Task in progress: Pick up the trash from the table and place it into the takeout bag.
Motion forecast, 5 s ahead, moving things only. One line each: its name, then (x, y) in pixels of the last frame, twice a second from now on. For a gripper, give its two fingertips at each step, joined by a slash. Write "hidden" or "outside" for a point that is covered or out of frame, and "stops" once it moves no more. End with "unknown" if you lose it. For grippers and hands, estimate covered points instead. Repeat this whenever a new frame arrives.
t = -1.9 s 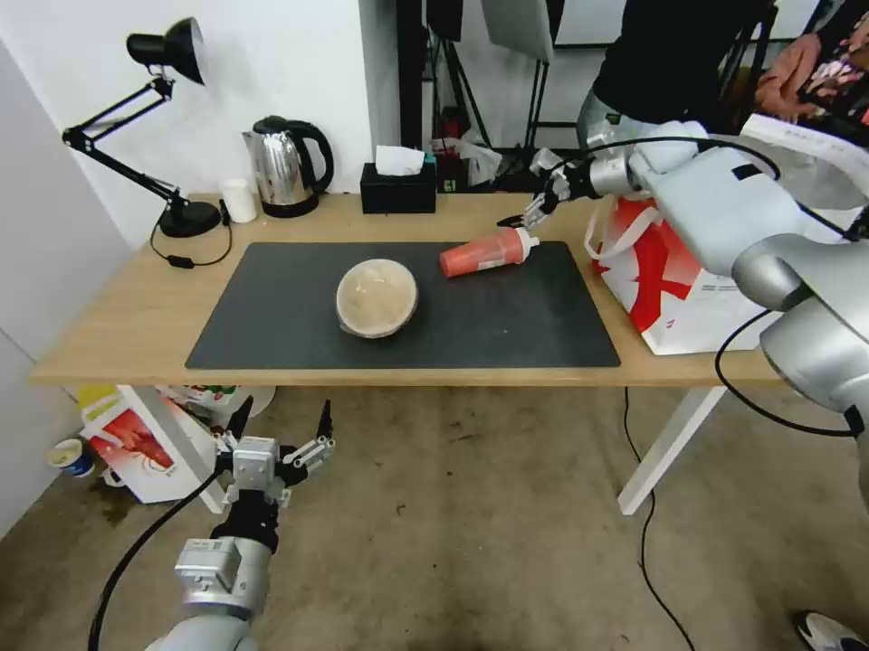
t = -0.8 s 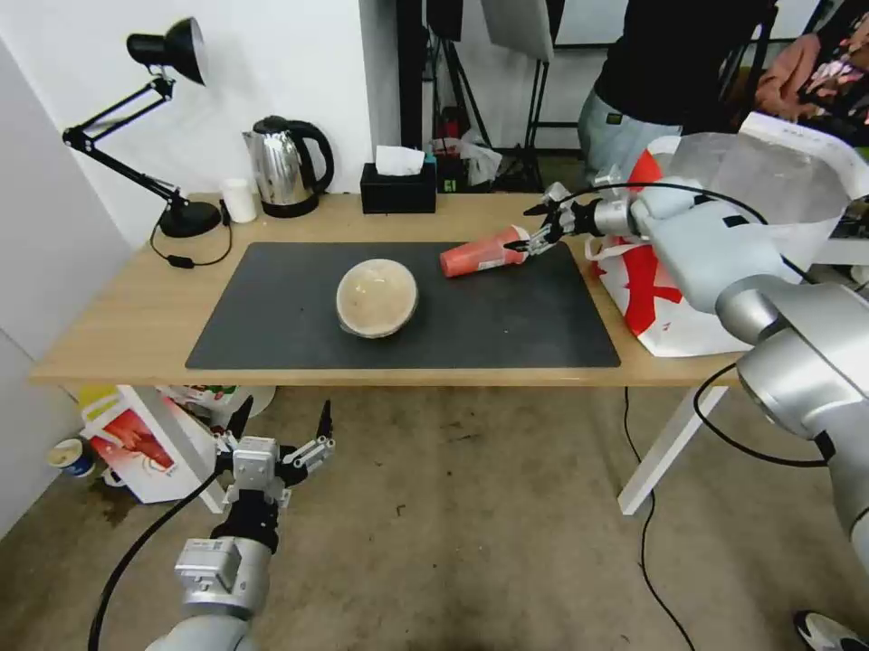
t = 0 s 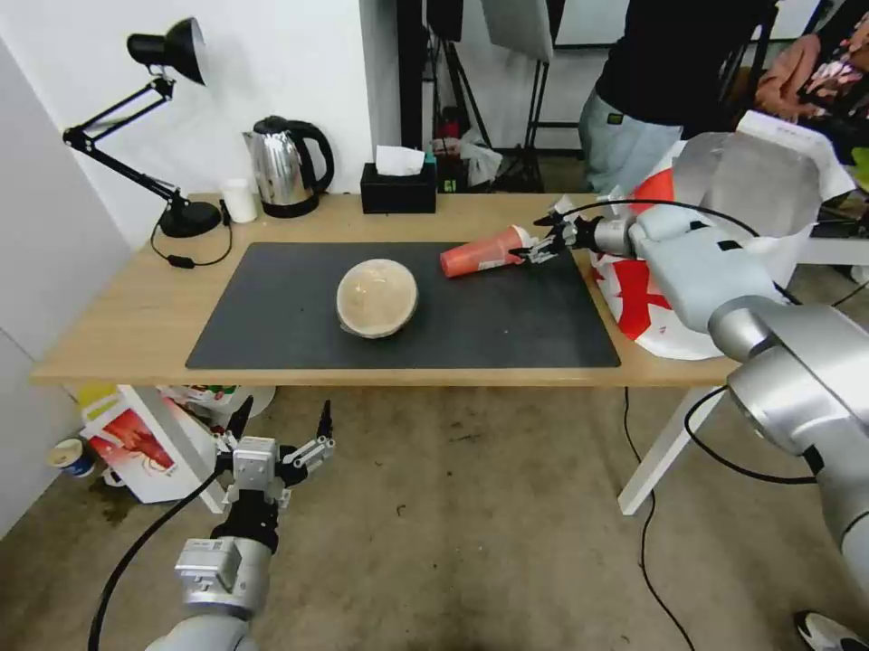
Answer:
red plastic cup with white lid: (487, 252) (487, 252) (480, 246) (472, 240) (465, 232) (461, 217) (456, 202) (445, 161) (417, 88) (410, 38) (513, 27)
robot's right gripper: (534, 225)/(510, 252) (526, 227)/(502, 251) (508, 232)/(491, 248) (505, 235)/(498, 242) (504, 234)/(500, 238) (500, 223)/(497, 227) (498, 208)/(494, 211) (486, 159)/(482, 163) (466, 97)/(461, 101) (470, 47)/(465, 51) (571, 29)/(566, 34)

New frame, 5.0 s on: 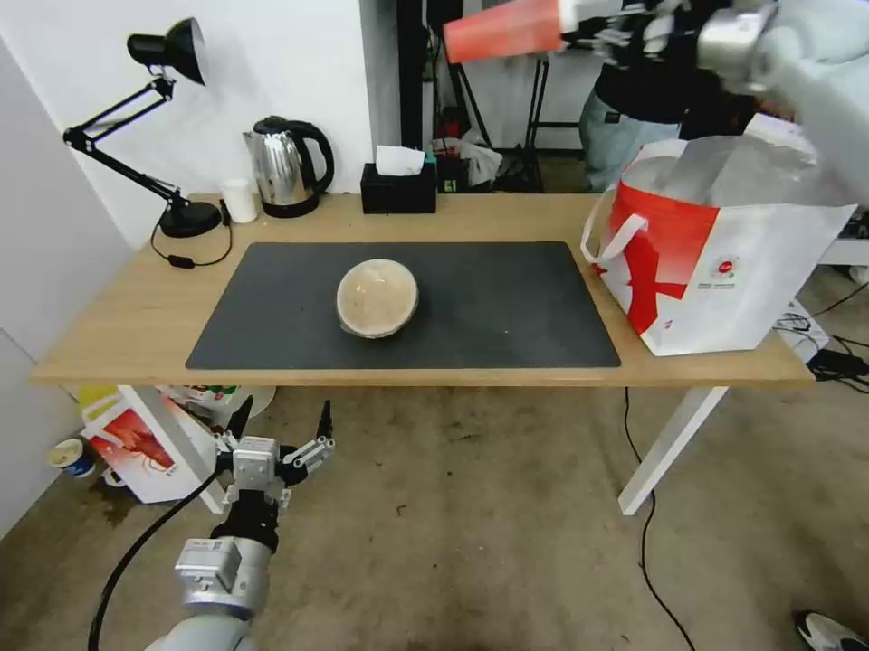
red plastic cup with white lid: (513, 27) (614, 33) (690, 82) (760, 118) (794, 137) (764, 145) (724, 149) (686, 150) (667, 154) (670, 152) (666, 159)
robot's right gripper: (571, 29)/(566, 34) (686, 37)/(680, 43) (771, 98)/(766, 103) (853, 127)/(846, 132) outside (843, 151)/(836, 157) (787, 153)/(782, 159) (740, 143)/(736, 149) (724, 147)/(720, 153) (728, 144)/(724, 150) (724, 152)/(721, 159)

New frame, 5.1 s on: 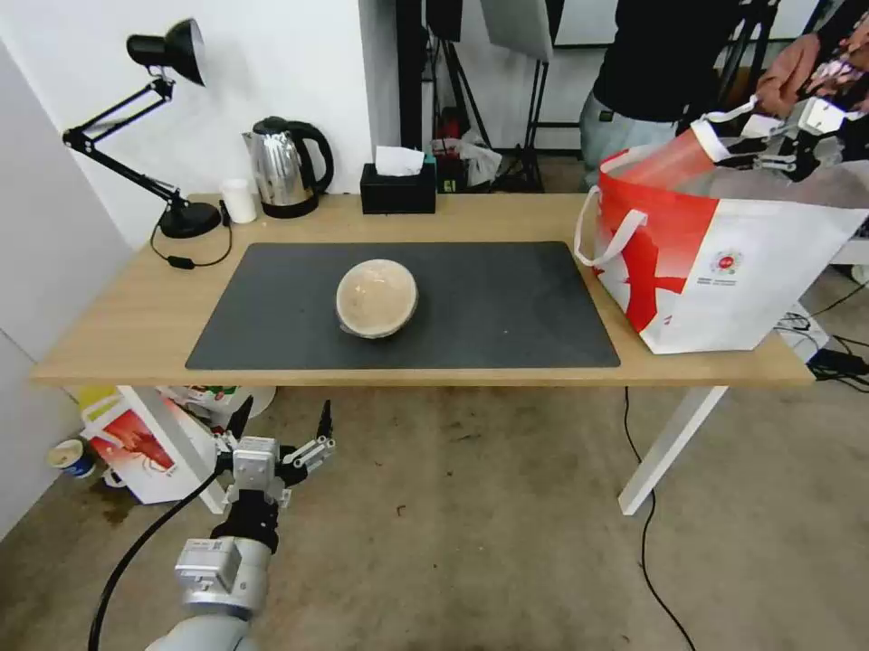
red plastic cup with white lid: (665, 161) (654, 170) (635, 176) (616, 178) (601, 179) (616, 169) (640, 156) hidden hidden hidden hidden
red and white takeout bag: (724, 237) (720, 238) (705, 238) (687, 238) (671, 239) (677, 238) (689, 238) (694, 237) stops
robot's right gripper: (722, 154)/(719, 161) (708, 162)/(706, 169) (683, 173)/(681, 179) (659, 171)/(657, 178) (642, 174)/(640, 180) (654, 170)/(648, 187) (683, 144)/(666, 192) (701, 132)/(680, 190) (719, 133)/(708, 196) (725, 110)/(706, 174) outside/(710, 56)

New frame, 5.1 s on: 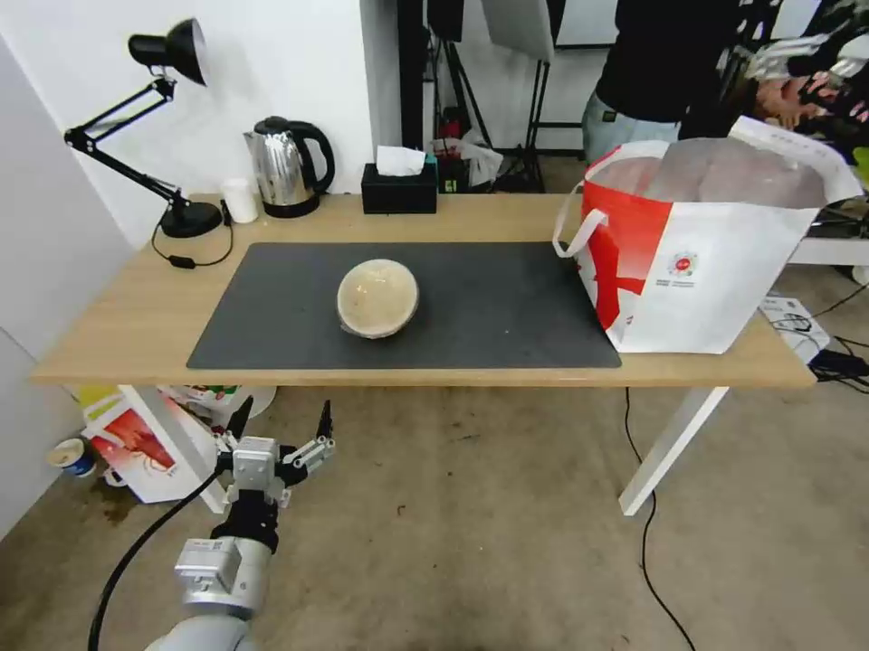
robot's right gripper: outside/(722, 26) outside outside (766, 68)/(662, 86) (727, 174)/(628, 193) (624, 267)/(536, 294) (569, 338)/(486, 372) (619, 368)/(530, 385) (688, 394)/(590, 390) (699, 406)/(603, 400) (672, 412)/(583, 408)

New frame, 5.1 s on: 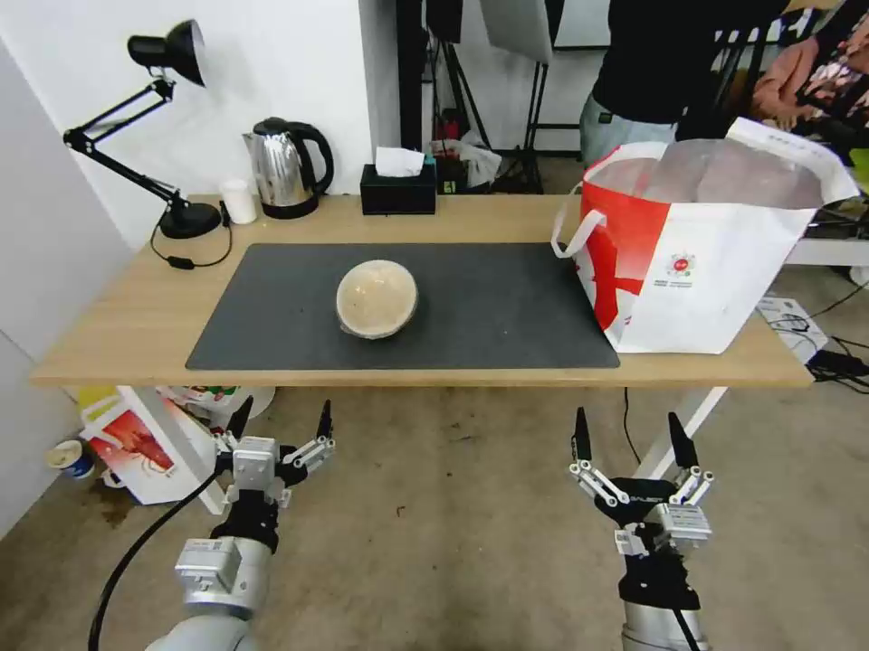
robot's left gripper: (254, 400)/(327, 404) (254, 400)/(327, 404) (254, 400)/(327, 404) (254, 400)/(327, 404) (246, 400)/(321, 400) (195, 412)/(274, 384) (212, 413)/(283, 381) (232, 406)/(294, 373) (229, 357)/(279, 325) (225, 339)/(268, 304) (226, 309)/(259, 268)

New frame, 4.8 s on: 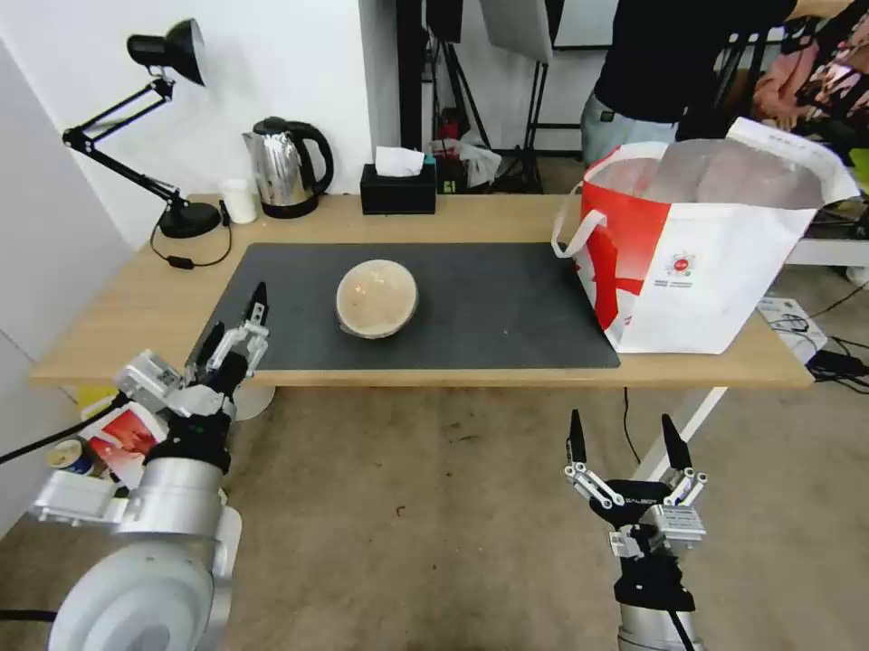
robot's left gripper: (224, 322)/(262, 284) (233, 286)/(259, 239) (245, 250)/(264, 194) (276, 270)/(305, 219) (285, 285)/(324, 243) (253, 305)/(293, 263) (276, 296)/(313, 254) (287, 301)/(323, 260) (301, 298)/(335, 257) (309, 305)/(343, 266) (312, 313)/(347, 276)

